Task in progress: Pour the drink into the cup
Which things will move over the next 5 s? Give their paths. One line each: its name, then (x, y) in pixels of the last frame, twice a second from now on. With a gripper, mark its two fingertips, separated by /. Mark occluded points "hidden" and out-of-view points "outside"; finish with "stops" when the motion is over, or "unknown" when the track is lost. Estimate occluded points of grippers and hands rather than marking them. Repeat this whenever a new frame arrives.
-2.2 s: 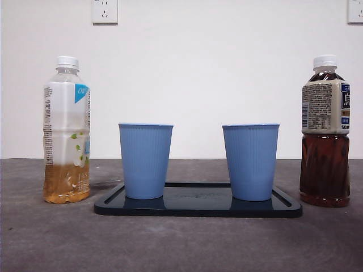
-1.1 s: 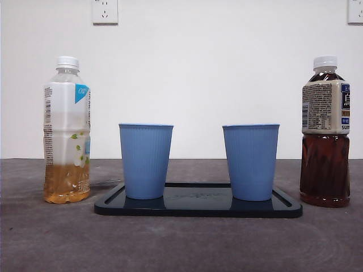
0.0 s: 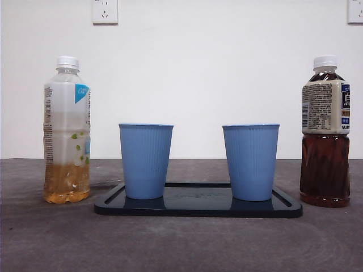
dark tea bottle: (325, 133) (325, 133) (325, 133) (325, 133) (325, 133) (325, 134) (331, 129) (336, 88) (332, 88) (330, 97) (335, 84)
right gripper: outside outside outside (323, 51)/(362, 63) (304, 95)/(357, 107) (298, 129)/(344, 135) (303, 136)/(340, 138) (323, 103)/(345, 101) (337, 110)/(345, 102) (348, 120)/(347, 109) (355, 105)/(351, 94)

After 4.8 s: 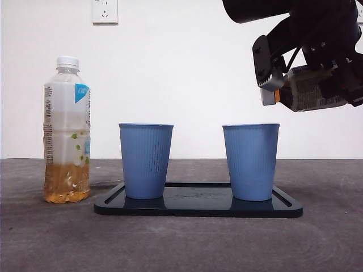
dark tea bottle: (335, 84) (334, 83) (327, 89) (331, 80) (333, 104) (327, 131) (325, 134) (328, 133) stops
left gripper: outside outside outside outside outside outside outside outside (53, 14)/(9, 48) (80, 100)/(32, 115) (94, 127)/(46, 137)
right gripper: (356, 105)/(352, 95) (354, 106)/(350, 94) (341, 112)/(340, 102) (324, 98)/(343, 92) (311, 114)/(342, 113) (302, 138)/(335, 138) (298, 127)/(342, 129) (301, 90)/(355, 98) outside outside outside

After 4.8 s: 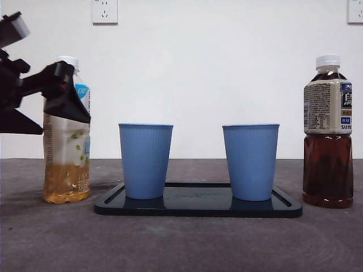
white-labelled yellow drink bottle: (67, 132) (67, 132) (66, 132) (62, 109) (54, 62) (37, 32) (45, 49) (57, 65) (62, 73) (63, 73) (62, 62)
left gripper: (90, 121)/(43, 132) (99, 137)/(52, 144) (95, 137)/(59, 142) (91, 118)/(57, 121) (84, 69)/(51, 72) (54, 48)/(34, 51) (44, 76)/(38, 71) (49, 94)/(49, 84) (53, 102)/(57, 90) (55, 103)/(57, 91) (64, 91)/(60, 81)

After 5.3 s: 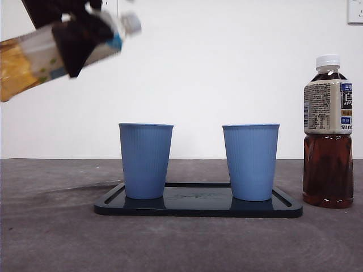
white-labelled yellow drink bottle: (61, 50) (64, 16) (46, 35) (43, 87) (48, 114) (62, 131) (65, 132) stops
left gripper: (74, 77)/(64, 69) (89, 34)/(66, 35) (79, 45)/(45, 48) (74, 98)/(39, 103) (78, 121)/(43, 127) (91, 137)/(55, 142) (96, 133)/(54, 139) (95, 109)/(44, 119) (88, 83)/(36, 95) outside outside

